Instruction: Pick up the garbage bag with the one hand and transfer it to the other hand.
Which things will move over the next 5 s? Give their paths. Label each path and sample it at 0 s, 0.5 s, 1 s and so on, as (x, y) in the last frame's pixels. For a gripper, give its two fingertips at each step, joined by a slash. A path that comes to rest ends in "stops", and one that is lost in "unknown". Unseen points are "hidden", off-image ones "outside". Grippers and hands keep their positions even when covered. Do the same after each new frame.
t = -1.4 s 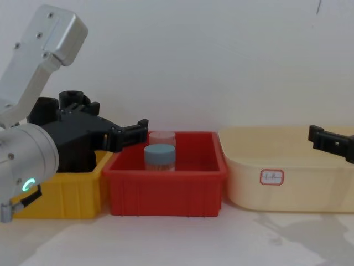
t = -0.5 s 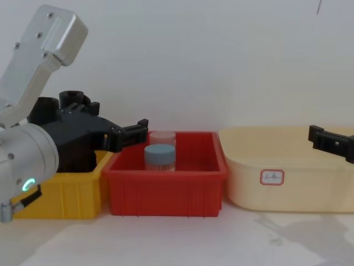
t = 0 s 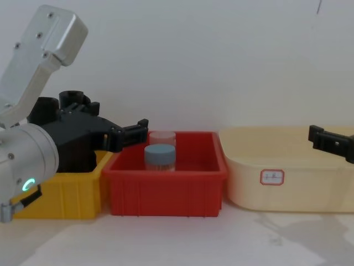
black garbage bag roll: (45, 149) (45, 149) (45, 149) (45, 149) (45, 149) (45, 149) (44, 148) (44, 148) (43, 147) (58, 104) (88, 51)
robot's left gripper: (102, 106)/(148, 124) (102, 112)/(148, 128) (66, 128)/(113, 139) (39, 123)/(85, 130) (22, 127)/(68, 133) (21, 128)/(66, 136) (29, 118)/(72, 129) (37, 115)/(72, 125) (44, 115)/(67, 122) (59, 78)/(78, 84) (91, 11)/(107, 14)

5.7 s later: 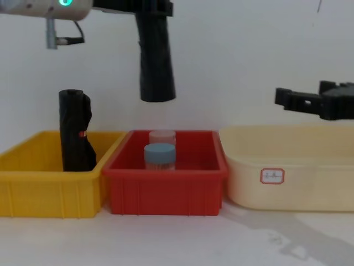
black garbage bag roll: (154, 43) (183, 53) (201, 59) (204, 61) (203, 62) (206, 61) (211, 61) (215, 59) (219, 59) (221, 59) (227, 58)
robot's left gripper: (159, 8)/(174, 9) (195, 23)/(210, 24) (211, 26)/(227, 26) (212, 24)/(228, 25) (215, 25)/(231, 25) (220, 23)/(237, 24) (224, 23)/(240, 24) (231, 18)/(248, 19) (238, 15)/(255, 14) stops
robot's right gripper: (276, 90)/(318, 81) (237, 74)/(276, 63) (217, 97)/(254, 80) (214, 116)/(249, 97) (207, 111)/(243, 95) (201, 109)/(238, 95) (196, 104)/(232, 94) (184, 87)/(221, 88) (180, 75)/(218, 82) (182, 78)/(216, 84) (189, 80)/(210, 84)

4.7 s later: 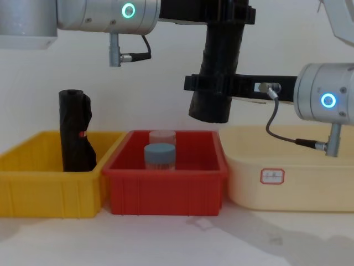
black garbage bag roll: (221, 59) (232, 58) (242, 57) (259, 60) (280, 69) (289, 115) (295, 147) stops
robot's left gripper: (238, 15)/(255, 14) (237, 15)/(256, 14) (225, 15)/(264, 15) (195, 18)/(238, 13) (161, 25)/(202, 21) (122, 37)/(164, 40) (89, 49)/(133, 56) (77, 52)/(121, 62) (73, 53)/(117, 63) stops
robot's right gripper: (185, 79)/(213, 84) (189, 80)/(210, 84) (201, 79)/(222, 82) (231, 81)/(252, 83) (255, 92)/(276, 90) (263, 101)/(285, 97) (258, 105)/(295, 97) (258, 102)/(297, 93) (254, 66)/(294, 54) (224, 43)/(262, 27) (173, 67)/(207, 49)

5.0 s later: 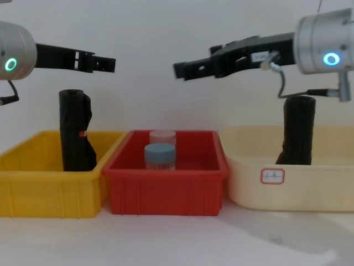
toothpick jar with blue lid: (160, 173) (160, 173) (160, 173) (160, 173) (160, 173) (161, 173) (164, 171) (168, 163) (189, 121) (210, 79) (232, 69)
robot's right gripper: (173, 67)/(207, 49) (139, 91)/(174, 74) (128, 106)/(163, 90) (121, 126)/(156, 110) (133, 135)/(168, 120) (143, 148)/(178, 134) (147, 156)/(181, 143) (144, 157)/(172, 146) (143, 140)/(166, 133) (169, 77)/(193, 74) (223, 17)/(248, 16)

